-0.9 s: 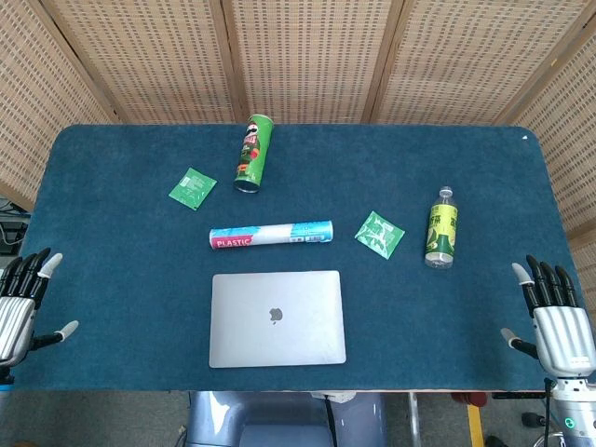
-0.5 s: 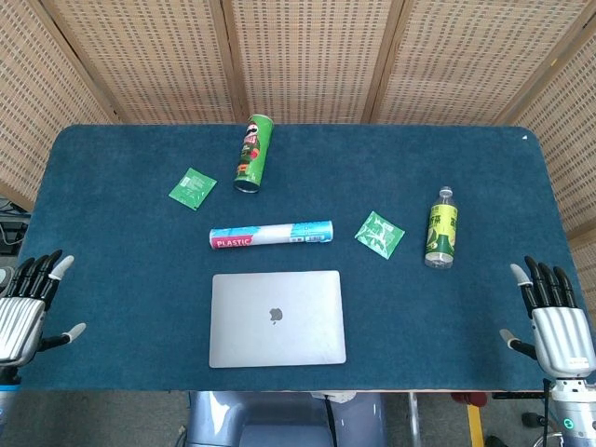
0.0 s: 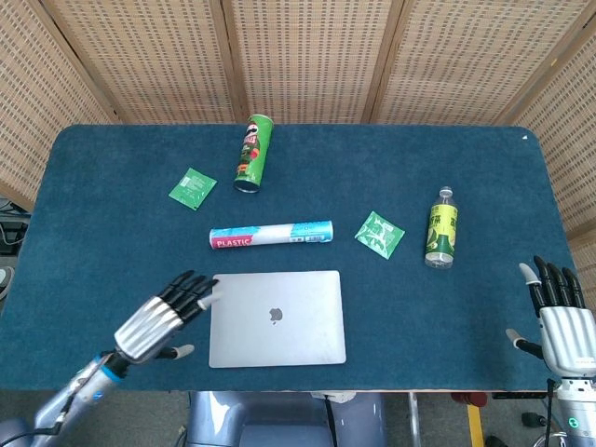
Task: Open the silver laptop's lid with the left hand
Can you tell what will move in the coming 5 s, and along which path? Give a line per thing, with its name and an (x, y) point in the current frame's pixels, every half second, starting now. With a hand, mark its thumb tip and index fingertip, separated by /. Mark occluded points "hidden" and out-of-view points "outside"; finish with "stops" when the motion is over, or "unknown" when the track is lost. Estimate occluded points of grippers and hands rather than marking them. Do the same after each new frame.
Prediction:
silver laptop: (277, 318) (277, 318) (277, 318) (277, 318) (277, 318) (277, 318) (277, 318) (280, 312) (280, 295) (280, 282) (281, 277)
plastic food wrap roll: (271, 235) (271, 235) (271, 235) (271, 235) (271, 235) (271, 235) (271, 235) (271, 235) (271, 233) (271, 227) (270, 220)
left robot hand: (192, 347)/(219, 294) (256, 372)/(303, 332) (263, 372)/(310, 335) (275, 371)/(321, 333) (277, 372)/(324, 335) (276, 369)/(322, 333) (278, 369)/(322, 333) (285, 360)/(321, 332) (283, 339)/(321, 309) (285, 318)/(323, 286) (286, 302)/(321, 269)
right robot hand: (508, 331)/(521, 264) (510, 331)/(524, 264) (508, 333)/(521, 266) (508, 333)/(521, 266) (509, 333)/(522, 266) (508, 333)/(521, 266) (508, 334)/(521, 266) (508, 334)/(521, 266) (506, 333)/(517, 265) (477, 332)/(476, 283) (418, 328)/(401, 307)

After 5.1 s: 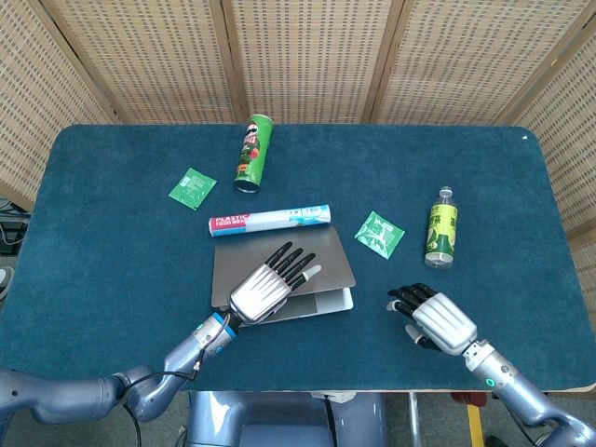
silver laptop: (281, 277) (280, 276) (280, 276) (278, 276) (278, 275) (278, 275) (277, 263) (277, 256) stops
left robot hand: (285, 301)/(319, 267) (284, 299)/(317, 265) (279, 297)/(312, 262) (271, 288)/(303, 250) (255, 268)/(283, 226) (241, 245)/(264, 203) (224, 220)/(243, 176) (224, 210)/(241, 166) (221, 202)/(236, 158) (212, 201)/(226, 153) (162, 224)/(162, 165)
right robot hand: (407, 327)/(388, 307) (378, 323)/(357, 305) (360, 330)/(339, 312) (358, 330)/(338, 314) (355, 330)/(338, 316) (353, 329)/(338, 318) (352, 329)/(338, 319) (351, 329)/(337, 319) (350, 329)/(336, 319) (350, 319)/(336, 308) (394, 304)/(384, 273)

